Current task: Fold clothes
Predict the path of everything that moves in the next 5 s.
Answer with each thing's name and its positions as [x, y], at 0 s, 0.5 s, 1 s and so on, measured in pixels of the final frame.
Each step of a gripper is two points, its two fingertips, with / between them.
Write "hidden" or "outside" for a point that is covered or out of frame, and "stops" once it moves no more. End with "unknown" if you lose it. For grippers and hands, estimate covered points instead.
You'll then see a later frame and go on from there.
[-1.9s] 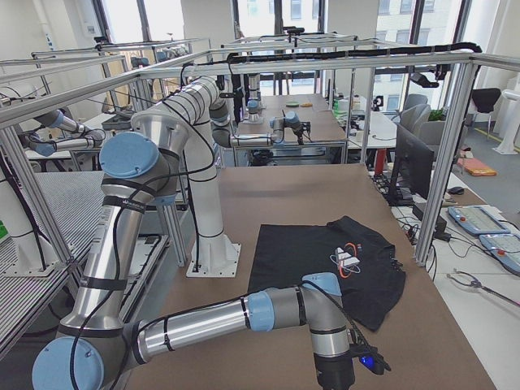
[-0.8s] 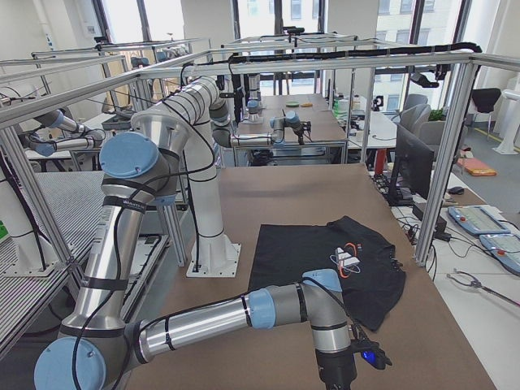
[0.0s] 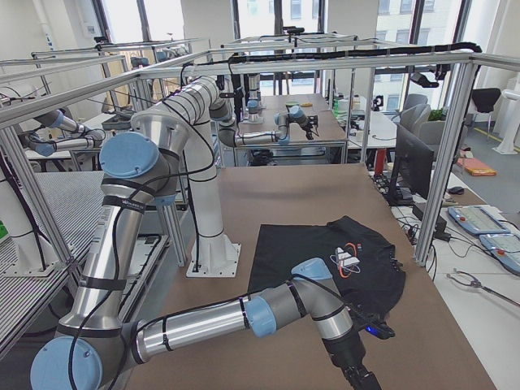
left gripper: [310, 141]/[313, 139] [319, 153]/[322, 152] [329, 166]/[332, 164] [339, 178]/[341, 177] [342, 191]/[343, 189] [344, 204]/[345, 202] [346, 217]/[346, 214] [345, 217]/[345, 215] [344, 218]/[345, 216] [345, 216]/[345, 214] [348, 214]/[349, 213]
right gripper: [376, 388]/[383, 388] [383, 384]/[389, 383] [390, 378]/[395, 375] [397, 372]/[401, 368] [391, 360]/[394, 356] [383, 348]/[386, 343] [376, 336]/[378, 331] stops

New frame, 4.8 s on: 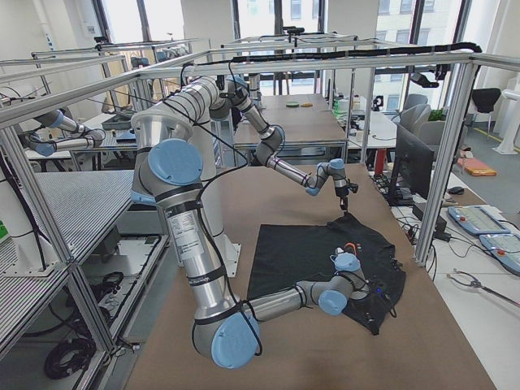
left gripper: [345, 214]/[346, 212] [352, 215]/[352, 214] [353, 223]/[354, 221] [351, 234]/[352, 233] [351, 238]/[352, 236] [352, 239]/[352, 236] [354, 239]/[353, 235] [354, 239]/[353, 235] [353, 239]/[352, 234] [352, 238]/[351, 233] [349, 235]/[349, 230]
right gripper: [375, 336]/[377, 331] [375, 336]/[377, 331] [375, 336]/[377, 331] [375, 336]/[377, 331] [375, 336]/[377, 331] [375, 338]/[377, 331] [374, 339]/[376, 331] [373, 337]/[375, 330] [371, 333]/[373, 328] [369, 330]/[371, 326] [366, 313]/[368, 311]

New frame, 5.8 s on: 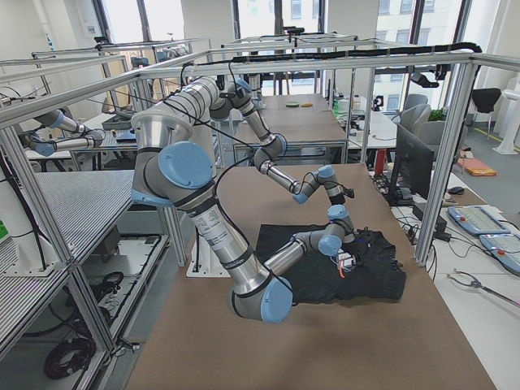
left gripper: [344, 222]/[344, 218] [344, 221]/[344, 217] [344, 221]/[344, 217] [334, 219]/[334, 215] [317, 216]/[318, 213] [301, 212]/[303, 210] [287, 215]/[290, 213] [275, 221]/[277, 219] [262, 226]/[265, 224] stops
right gripper: [360, 262]/[361, 259] [360, 262]/[361, 259] [360, 262]/[361, 258] [343, 264]/[345, 260] [315, 268]/[319, 265] [286, 271]/[292, 269] [271, 276]/[277, 274] [259, 281]/[266, 279] [247, 285]/[254, 283] stops

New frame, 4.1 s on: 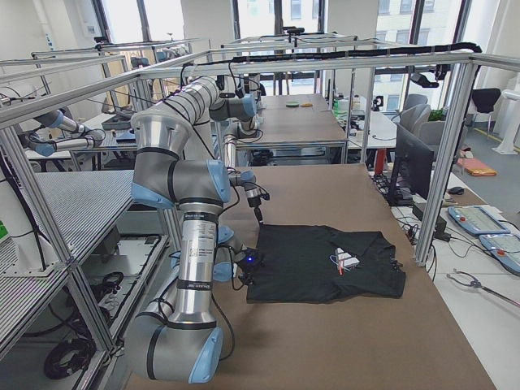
left gripper: [261, 227]/[263, 224] [261, 226]/[263, 225] [261, 226]/[263, 225] [262, 226]/[262, 225] [262, 226]/[262, 225] [262, 226]/[262, 225] [262, 226]/[262, 225] [262, 226]/[262, 225] [262, 225]/[262, 224] [264, 220]/[265, 219] [269, 206]/[270, 206]
right gripper: [245, 286]/[253, 284] [246, 287]/[253, 285] [246, 289]/[253, 286] [239, 298]/[248, 296] [236, 302]/[245, 300] [237, 301]/[245, 300] [243, 300]/[247, 299] [247, 299]/[249, 298] [249, 297]/[251, 297] [254, 292]/[256, 291] [262, 279]/[264, 279]

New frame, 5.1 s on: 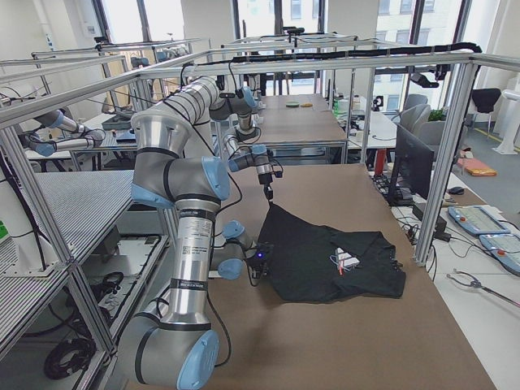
black printed t-shirt: [327, 260] [309, 257] [291, 253] [285, 253] [295, 256] [302, 258] [307, 259] [311, 259] [315, 259] stops
left gripper: [270, 203]/[271, 202] [260, 196]/[262, 196] [251, 189]/[252, 189] [253, 187]/[254, 186] [274, 190]/[275, 189] [293, 194]/[295, 193] [309, 200]/[311, 199] [326, 205]/[328, 204] [334, 209]/[335, 207] [326, 210]/[327, 208] [318, 211]/[319, 209]
right gripper: [264, 276]/[266, 275] [255, 264]/[257, 264] [245, 252]/[247, 252] [245, 249]/[247, 249] [261, 256]/[263, 255] [278, 262]/[280, 261] [297, 268]/[300, 267] [317, 273]/[319, 273] [329, 278]/[332, 277] [329, 281]/[332, 280] [329, 284]/[333, 282]

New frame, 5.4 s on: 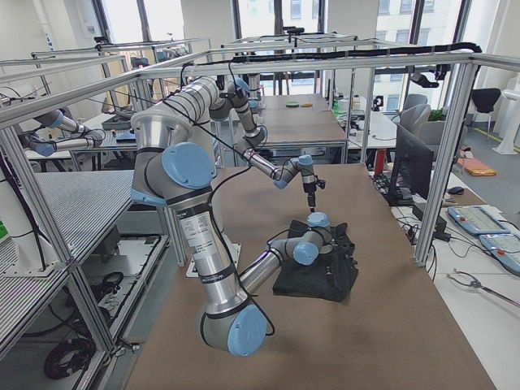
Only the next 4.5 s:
black printed t-shirt: [316, 262] [316, 262] [316, 262] [317, 261] [323, 256] [329, 251] [346, 253] [349, 253] stops
left gripper: [312, 212]/[314, 210] [305, 215]/[307, 213] [298, 218]/[299, 217] [295, 220]/[296, 220] [316, 216]/[317, 215] [337, 212]/[339, 211] [367, 218]/[368, 218] [370, 215]/[371, 213] [373, 212]/[374, 209] [371, 211]/[373, 208]
right gripper: [329, 286]/[333, 284] [329, 285]/[333, 284] [329, 285]/[333, 283] [329, 284]/[332, 283] [328, 284]/[331, 282] [327, 283]/[330, 281] [326, 284]/[329, 282] [320, 282]/[324, 280] [314, 281]/[319, 279] [311, 281]/[316, 279]

